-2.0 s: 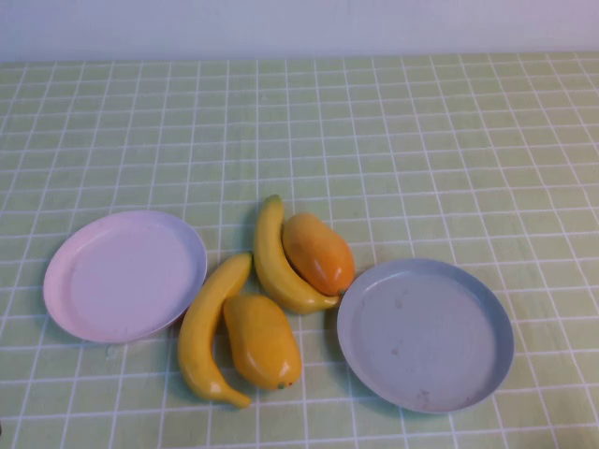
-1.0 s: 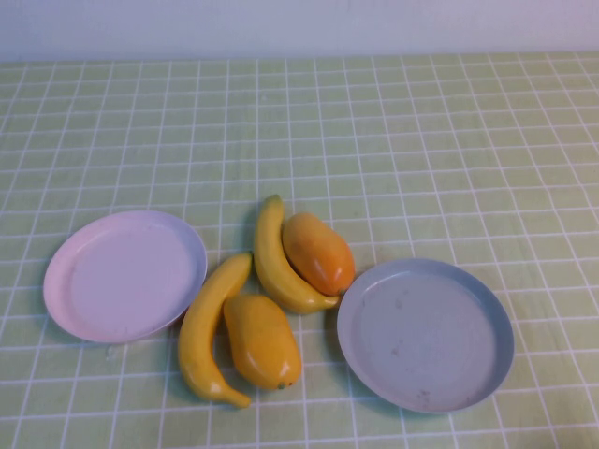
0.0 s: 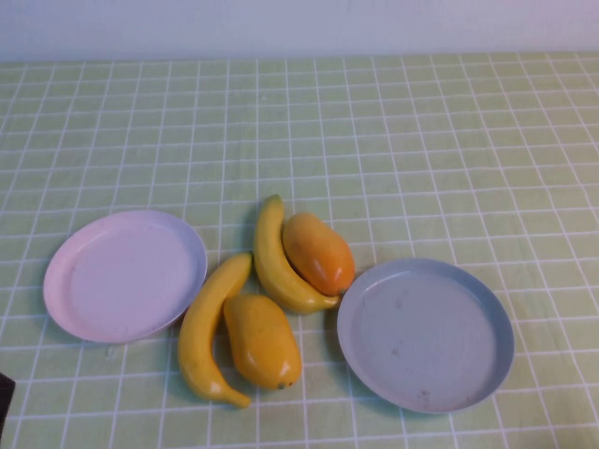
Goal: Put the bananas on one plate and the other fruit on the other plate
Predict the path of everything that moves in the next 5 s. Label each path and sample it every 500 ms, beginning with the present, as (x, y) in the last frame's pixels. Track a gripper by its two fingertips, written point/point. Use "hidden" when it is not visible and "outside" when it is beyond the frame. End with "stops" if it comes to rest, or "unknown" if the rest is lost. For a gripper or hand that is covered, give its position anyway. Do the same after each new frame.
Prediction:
yellow papaya: (262, 340) (262, 340) (262, 340) (262, 340) (262, 340) (262, 341) (259, 344) (259, 312) (166, 263) (101, 255) (96, 273)
robot's left gripper: outside (68, 377)/(68, 377) (158, 325)/(158, 325) (268, 330)/(276, 332) (246, 322)/(314, 326) (235, 337)/(301, 341) (235, 351)/(298, 357) (235, 338)/(286, 347) (142, 253)/(198, 268) (57, 256)/(110, 267) (65, 259)/(119, 273)

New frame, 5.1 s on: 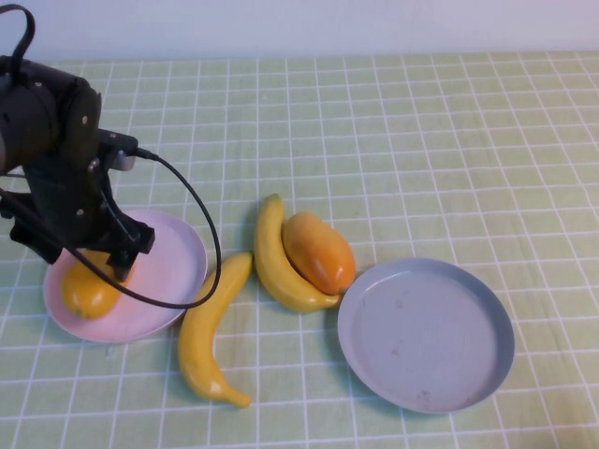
yellow papaya: (95, 276) (81, 271) (81, 270) (91, 269) (98, 268) stops
orange mango: (318, 253) (318, 253) (318, 253) (318, 253) (319, 252) (323, 250) (333, 241) (339, 226) (343, 203) (265, 221) (192, 237)
robot's left gripper: (62, 257)/(121, 273) (96, 236)/(157, 255) (266, 184)/(307, 230) (319, 214)/(307, 261) (342, 233)/(326, 272) (339, 234)/(323, 271) (350, 231)/(336, 269) (355, 220)/(343, 256) (356, 187)/(351, 226) (291, 180)/(323, 205) (192, 199)/(233, 217)

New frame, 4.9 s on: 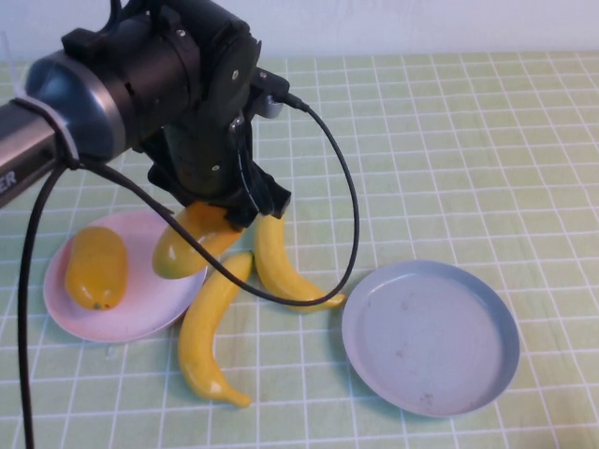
orange mango: (198, 236) (154, 243) (153, 266) (156, 280) (144, 283) (158, 290) stops
robot's left gripper: (197, 200)/(237, 219) (144, 215)/(185, 228) (139, 232)/(181, 237) (144, 252)/(185, 255) (130, 251)/(171, 256) (117, 231)/(175, 236) (133, 201)/(134, 201) (102, 311)/(102, 311) (57, 360)/(58, 360) (11, 323)/(11, 323) outside

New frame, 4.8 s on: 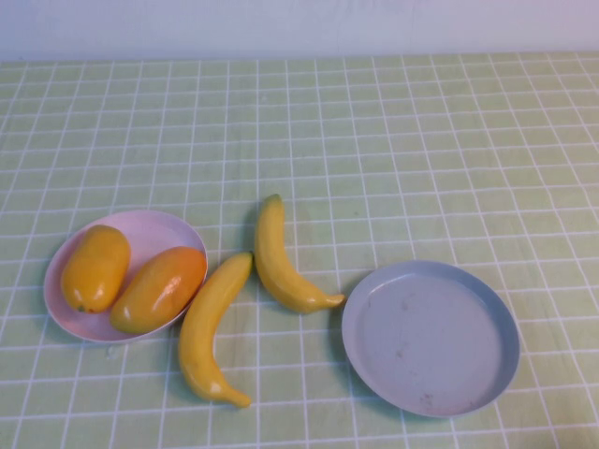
robot's right gripper: outside outside outside outside outside outside outside (522, 296)/(523, 296) (373, 301)/(373, 301) (276, 293)/(309, 276) (274, 271)/(307, 248)

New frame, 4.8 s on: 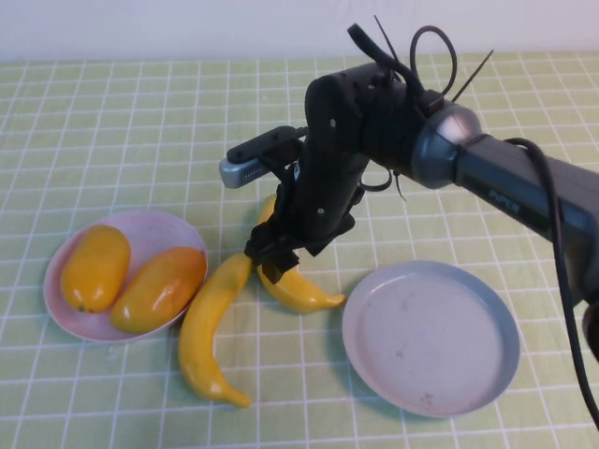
yellow papaya: (95, 268) (95, 268) (95, 268) (95, 268) (95, 268) (95, 268) (95, 268) (95, 267) (92, 267) (81, 267) (77, 267)
orange mango: (158, 290) (158, 290) (158, 290) (158, 290) (158, 290) (158, 290) (158, 290) (157, 290) (154, 289) (148, 289) (145, 289)
yellow banana: (281, 265) (295, 249) (310, 234) (371, 257) (449, 312) (446, 322) (443, 327) stops
yellow banana: (208, 333) (208, 333) (208, 333) (208, 333) (208, 333) (208, 333) (208, 333) (210, 329) (216, 317) (248, 303) (311, 315)
pink plate: (125, 276) (125, 276) (125, 276) (125, 276) (125, 276) (125, 276) (125, 276) (124, 275) (121, 274) (116, 274) (113, 274)
robot's right gripper: (272, 273)/(307, 251) (266, 284)/(299, 262) (273, 269)/(295, 254) (378, 287)/(405, 277) (423, 328)/(452, 322) (413, 336)/(458, 327) (313, 318)/(355, 302) (176, 343)/(217, 326) (188, 346)/(228, 329) (220, 347)/(247, 332) (352, 343)/(382, 329)

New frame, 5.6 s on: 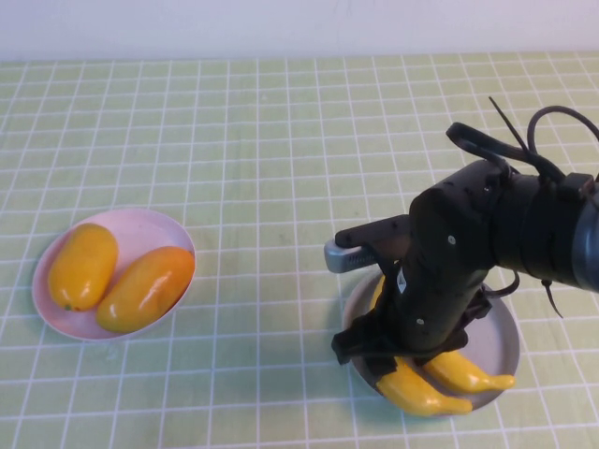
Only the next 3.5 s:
robot's right gripper: (372, 372)/(411, 359) (403, 352)/(431, 342) (490, 356)/(490, 355) (513, 397)/(513, 397) (550, 401)/(550, 401) outside outside outside

